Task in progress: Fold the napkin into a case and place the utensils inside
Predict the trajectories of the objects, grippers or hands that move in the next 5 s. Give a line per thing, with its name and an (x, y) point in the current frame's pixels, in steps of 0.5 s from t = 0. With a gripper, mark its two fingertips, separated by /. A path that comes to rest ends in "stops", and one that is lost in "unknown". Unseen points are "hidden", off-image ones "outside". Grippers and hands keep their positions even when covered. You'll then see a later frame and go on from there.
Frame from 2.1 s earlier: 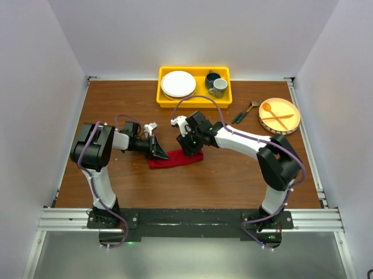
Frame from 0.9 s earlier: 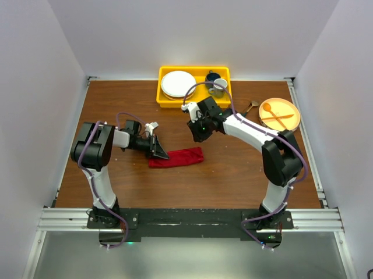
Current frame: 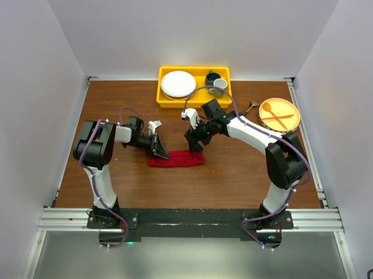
red cloth napkin: (176, 159) (176, 159) (177, 159) (177, 159) (177, 160) (177, 161) (177, 158) (178, 149) (179, 141) (177, 146) (177, 147)
robot's left gripper: (169, 158)/(169, 158) (169, 158)/(169, 158) (169, 158)/(169, 158) (169, 158)/(169, 158) (170, 158)/(170, 158) (170, 158)/(170, 158) (161, 145)/(169, 145) (133, 122)/(144, 122) (130, 124)/(141, 123) (128, 125)/(140, 126) (141, 126)/(151, 132)
robot's right gripper: (190, 151)/(196, 141) (182, 146)/(182, 136) (182, 153)/(182, 146) (182, 155)/(181, 149) (182, 157)/(182, 153) (183, 156)/(183, 156) (185, 153)/(185, 153) (190, 129)/(190, 129) (185, 142)/(185, 142) (181, 157)/(182, 148) (185, 140)/(188, 132)

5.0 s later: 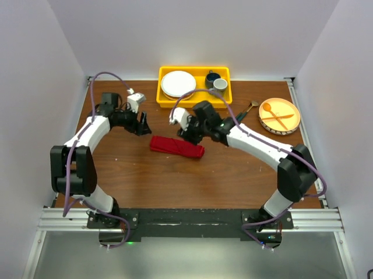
robot's left gripper: (141, 126)/(151, 132) (161, 134)/(162, 134) (158, 148)/(158, 148) (157, 129)/(159, 131) (150, 146)/(151, 147) (160, 137)/(162, 138) (157, 130)/(165, 137) (133, 81)/(150, 89) (136, 92)/(153, 97) stops
robot's right gripper: (185, 140)/(188, 132) (195, 155)/(198, 150) (194, 162)/(197, 157) (187, 161)/(192, 154) (190, 160)/(198, 150) (181, 175)/(188, 165) (193, 148)/(203, 138) (229, 104)/(244, 103) (240, 103)/(250, 104) (244, 107)/(250, 109) (247, 109)/(253, 111)

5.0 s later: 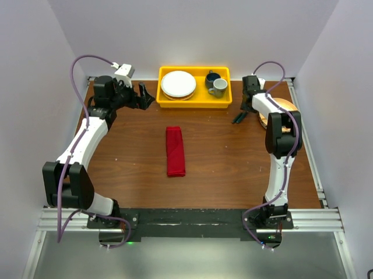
gold spoon with green handle: (247, 112) (248, 113) (243, 100) (211, 95) (196, 129) (195, 134) (195, 134) (193, 133) (191, 134) (190, 135) (188, 135)
robot's left gripper: (137, 94)/(154, 98) (137, 95)/(154, 99) (137, 95)/(154, 99) (138, 83)/(149, 103) (169, 107)/(172, 128) (175, 108)/(177, 125) (179, 122)/(179, 122) (180, 120)/(180, 120) (181, 126)/(181, 126) (179, 123)/(180, 126) (160, 108)/(164, 113)
robot's right gripper: (247, 110)/(253, 111) (249, 112)/(250, 112) (250, 96)/(251, 96) (207, 96)/(207, 96) (197, 130)/(196, 129) (195, 135)/(194, 135) (195, 138)/(193, 137) (200, 138)/(202, 125) (199, 154)/(202, 142) (197, 148)/(197, 147) (188, 148)/(188, 147)

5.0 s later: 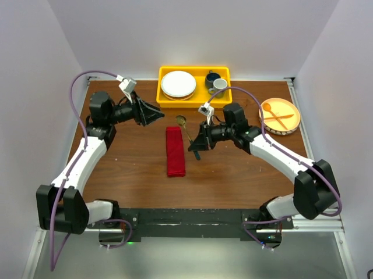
gold spoon with green handle: (188, 136) (186, 127) (183, 129) (181, 129) (175, 128) (169, 130) (167, 131) (167, 134) (168, 137) (169, 141) (170, 146)
robot's left gripper: (159, 109)/(164, 113) (169, 105)/(173, 110) (174, 106)/(175, 108) (176, 109)/(176, 109) (165, 106)/(165, 106) (163, 110)/(163, 110) (161, 114)/(161, 114) (162, 118)/(162, 118) (163, 121)/(163, 121) (165, 123)/(165, 123) (167, 132)/(167, 132)
robot's right gripper: (189, 149)/(189, 148) (183, 140)/(183, 140) (180, 143)/(181, 143) (180, 144)/(181, 144) (182, 142)/(188, 135) (185, 165)/(184, 157) (179, 178)/(178, 176) stops

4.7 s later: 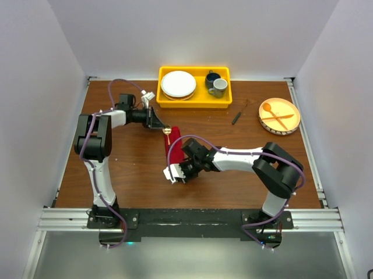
gold fork with green handle: (241, 112) (241, 112) (241, 112) (241, 112) (241, 112) (241, 112) (239, 92) (212, 89) (191, 110) (187, 113) (187, 113)
robot's left gripper: (165, 126)/(165, 126) (167, 132)/(167, 132) (161, 119)/(165, 121) (141, 89)/(152, 95) (140, 87)/(151, 93) (138, 87)/(149, 93) (142, 89)/(152, 96) (150, 75)/(156, 87) (165, 83)/(167, 96) (168, 85)/(169, 95) (173, 87)/(174, 89)
robot's right gripper: (179, 178)/(179, 177) (179, 178)/(178, 176) (185, 182)/(183, 177) (216, 120)/(222, 117) (237, 114)/(244, 115) (237, 115)/(243, 117) (243, 115)/(243, 115) (215, 91)/(215, 91) (194, 124)/(194, 124) (192, 125)/(192, 124) (191, 124)/(191, 123)

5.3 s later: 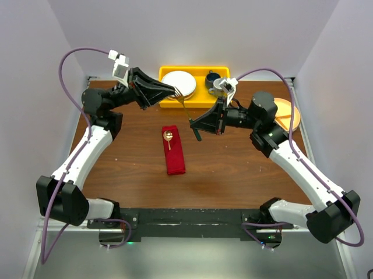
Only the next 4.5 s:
gold fork with green handle: (187, 113) (187, 111) (179, 104) (171, 113) (171, 121) (171, 122) (171, 122) (171, 126) (173, 132) (175, 138)
robot's left gripper: (174, 87)/(174, 89) (176, 85)/(176, 85) (168, 81)/(168, 81) (167, 94)/(167, 94) (168, 103)/(168, 103) (168, 105)/(168, 105) (168, 103)/(168, 103) (168, 109)/(168, 109) (170, 115)/(170, 115) (173, 119)/(173, 119)
robot's right gripper: (191, 124)/(191, 124) (189, 127)/(191, 122) (192, 139)/(200, 124) (199, 167)/(199, 148) (186, 179)/(184, 176) (182, 183)/(182, 182) (180, 180)/(180, 179) (178, 179)/(178, 178) stops

